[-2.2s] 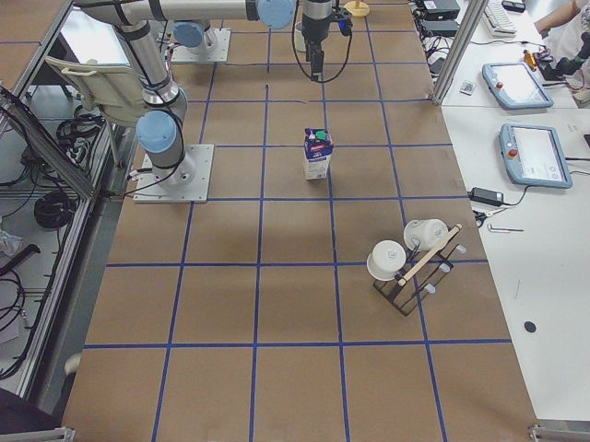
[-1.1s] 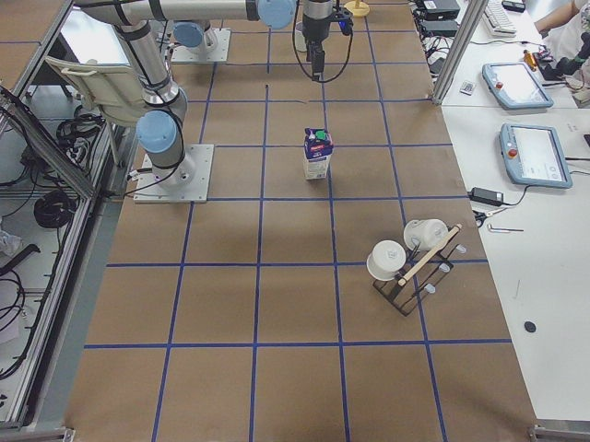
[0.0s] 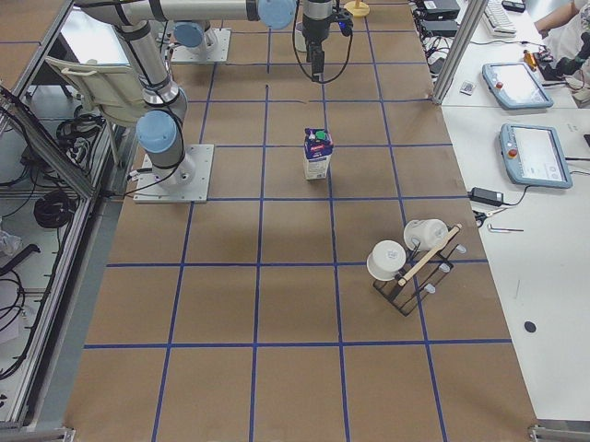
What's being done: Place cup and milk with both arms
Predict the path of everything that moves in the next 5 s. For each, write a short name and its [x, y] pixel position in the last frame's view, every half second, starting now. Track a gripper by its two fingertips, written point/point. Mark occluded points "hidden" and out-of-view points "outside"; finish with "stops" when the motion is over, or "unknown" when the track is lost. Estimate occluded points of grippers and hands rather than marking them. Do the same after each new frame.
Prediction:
white cup: [304, 39] [304, 39] [304, 39] [304, 39] [304, 39] [304, 39] [304, 39] hidden hidden hidden [324, 40]
robot's left gripper: outside outside outside outside outside [308, 9]/[309, 19] [301, 19]/[303, 28] [299, 24]/[302, 29] [303, 25]/[304, 26] [311, 22]/[312, 22] [321, 27]/[321, 28]
robot's right gripper: [310, 64]/[315, 82] [310, 65]/[315, 83] [311, 66]/[315, 83] [311, 66]/[316, 84] [311, 66]/[316, 84] [313, 67]/[318, 85] [318, 73]/[320, 92] [319, 78]/[321, 98] [327, 98]/[330, 118] [329, 116]/[333, 135] [323, 124]/[329, 143]

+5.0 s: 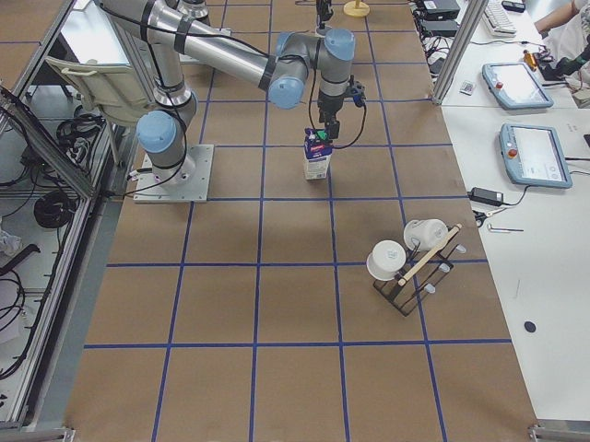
blue and white milk carton: [317, 154] [317, 154] [317, 154] [319, 157] [329, 150] [344, 138] [358, 126] [362, 114] [366, 103] stops
white cup: [324, 40] [337, 54] [349, 68] [355, 81] [355, 88] [353, 90] stops
robot's left gripper: [321, 29]/[322, 29] [323, 48]/[323, 48] [349, 57]/[350, 57] [353, 73]/[353, 73] [346, 78]/[348, 79] [347, 61]/[356, 69] [342, 26]/[351, 36] outside/[332, 2] outside outside outside
robot's right gripper: [323, 124]/[329, 143] [319, 132]/[324, 151] [317, 135]/[321, 154] [318, 140]/[321, 150] [324, 138]/[326, 145] [337, 127]/[339, 134] [359, 107]/[360, 114] [371, 92]/[371, 99] [368, 86]/[368, 93] [363, 88]/[363, 95] [360, 82]/[361, 93]

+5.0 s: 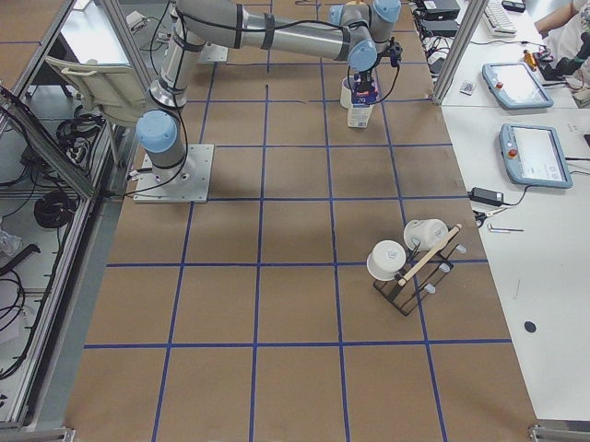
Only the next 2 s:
robot's right gripper: [360, 82]/[361, 93] [359, 62]/[360, 81] [350, 60]/[353, 77] [334, 60]/[337, 78] [329, 61]/[332, 79]

